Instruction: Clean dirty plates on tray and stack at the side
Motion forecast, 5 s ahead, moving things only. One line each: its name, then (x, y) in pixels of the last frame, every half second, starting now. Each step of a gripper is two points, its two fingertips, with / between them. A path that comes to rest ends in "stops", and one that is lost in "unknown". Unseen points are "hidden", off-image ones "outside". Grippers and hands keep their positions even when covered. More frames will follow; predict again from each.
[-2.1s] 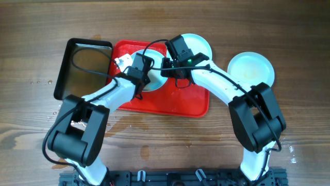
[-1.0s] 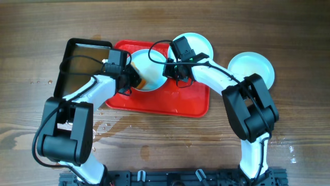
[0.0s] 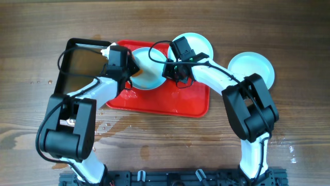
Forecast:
light blue plate: (146, 68) (146, 69) (145, 71) (153, 72) (182, 53) (188, 48) (193, 45) (222, 50) (246, 65) (250, 72) (250, 72)
orange and green sponge: (134, 67) (128, 73) (122, 78) (118, 81) stops
robot's left gripper: (131, 63)/(131, 63) (118, 53)/(119, 53) (117, 74)/(117, 74) (112, 77)/(112, 77) stops
robot's right gripper: (166, 75)/(166, 76) (166, 76)/(166, 76) (165, 75)/(165, 76) (172, 73)/(172, 73) (218, 53)/(219, 53) (213, 49)/(213, 49) (210, 46)/(211, 46) (246, 54)/(247, 54) (276, 83)/(277, 83) (252, 64)/(262, 71) (206, 72)/(216, 76)

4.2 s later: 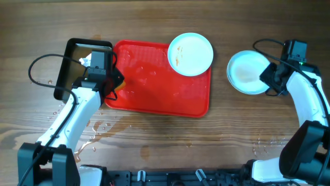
light blue plate: (190, 54) (190, 54) (190, 54) (190, 54) (188, 53) (188, 51) (188, 51) (188, 51) (185, 49) (182, 45) (183, 45)
robot's right gripper: (266, 78)/(275, 84) (229, 48)/(241, 54) (202, 84)/(211, 86) (206, 89)/(211, 89) (209, 83)/(210, 83) (210, 83)/(215, 83) (191, 58)/(199, 59) (188, 67)/(194, 68) (187, 71)/(193, 73) (182, 64)/(185, 65) (185, 60)/(190, 62)

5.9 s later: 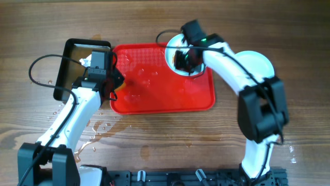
light blue plate: (187, 54) (187, 54) (180, 63) (172, 72) (171, 73) (167, 73) (162, 75) (158, 78) (157, 78) (156, 77) (157, 80)
orange and green sponge: (118, 81) (118, 81) (118, 81) (118, 81) (124, 68) (132, 65) (139, 70) (145, 76) (153, 76) (145, 72) (147, 81)
robot's left gripper: (112, 78)/(112, 78) (112, 77)/(112, 77) (112, 77)/(112, 77) (112, 77)/(112, 77) (122, 64)/(123, 64) (134, 62)/(134, 62) (135, 66)/(135, 66) (145, 75)/(145, 75) (156, 74)/(156, 74) (143, 71)/(143, 71) (149, 81)/(149, 81)
robot's right gripper: (177, 67)/(180, 68) (179, 63)/(183, 63) (165, 79)/(168, 79) (156, 89)/(160, 88) (192, 64)/(200, 67) (188, 76)/(190, 76) (179, 79)/(179, 79) stops

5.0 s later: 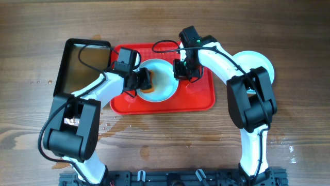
light blue plate: (157, 80) (157, 80) (155, 77) (155, 76) (155, 75) (155, 77) (156, 76) (155, 74) (154, 73) (152, 72) (164, 58)
orange and green sponge: (147, 81) (151, 84) (145, 79) (148, 83) (144, 79) (141, 80) (152, 82) (139, 79) (130, 76) (124, 72) (122, 71)
robot's left gripper: (149, 81)/(149, 81) (153, 83)/(153, 83) (144, 77)/(144, 77) (149, 85)/(149, 85) (145, 75)/(145, 75) (135, 79)/(135, 79) (158, 82)/(158, 82) (137, 78)/(137, 78) (130, 68)/(130, 68) (121, 66)/(121, 66) (120, 66)/(120, 66)
robot's right gripper: (177, 79)/(177, 79) (176, 76)/(177, 76) (176, 76)/(176, 76) (176, 76)/(176, 76) (176, 76)/(176, 76) (174, 77)/(174, 77) (177, 76)/(177, 76) (176, 76)/(177, 76) (175, 73)/(176, 74) (173, 74)/(173, 74) (192, 50)/(192, 50)

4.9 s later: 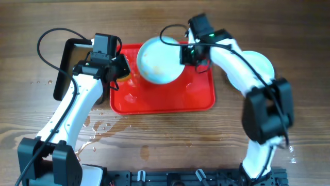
light blue plate: (160, 60) (181, 48) (193, 39) (199, 34) (206, 44) (242, 63) (250, 71) stops
orange and green sponge: (122, 71) (123, 72) (124, 72) (124, 72) (124, 72) (124, 72) (124, 72) (116, 74) (106, 75) (97, 76) (92, 76)
robot's left gripper: (120, 66)/(120, 66) (122, 70)/(122, 70) (122, 69)/(122, 69) (122, 69)/(122, 69) (122, 69)/(122, 69) (122, 69)/(122, 69) (122, 69)/(122, 69) (117, 71)/(117, 71) (94, 63)/(94, 63) (82, 75)/(104, 70) (64, 60)/(91, 50)
robot's right gripper: (184, 60)/(184, 60) (204, 48)/(204, 48) (211, 43)/(211, 43) (217, 40)/(217, 40) (225, 47)/(226, 47) (271, 70)/(271, 70) (270, 79)/(274, 82) (255, 58)/(268, 66) (191, 52)/(211, 53) (190, 53)/(210, 53) (197, 37)/(223, 36)

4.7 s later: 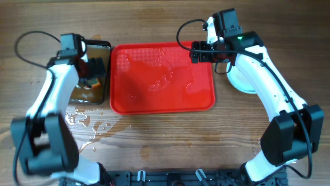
robot's left gripper: (78, 76)/(102, 69) (62, 60)/(89, 49) (62, 60)/(89, 49) (62, 60)/(89, 49) (63, 60)/(90, 49) (63, 60)/(90, 49) (63, 60)/(90, 49) (63, 60)/(90, 49) (51, 65)/(81, 54) (72, 96)/(99, 91) (77, 101)/(103, 96)
robot's right gripper: (191, 55)/(211, 54) (210, 28)/(241, 26) (222, 44)/(256, 42) (233, 41)/(267, 38) (232, 87)/(261, 82) (227, 97)/(254, 92) stops

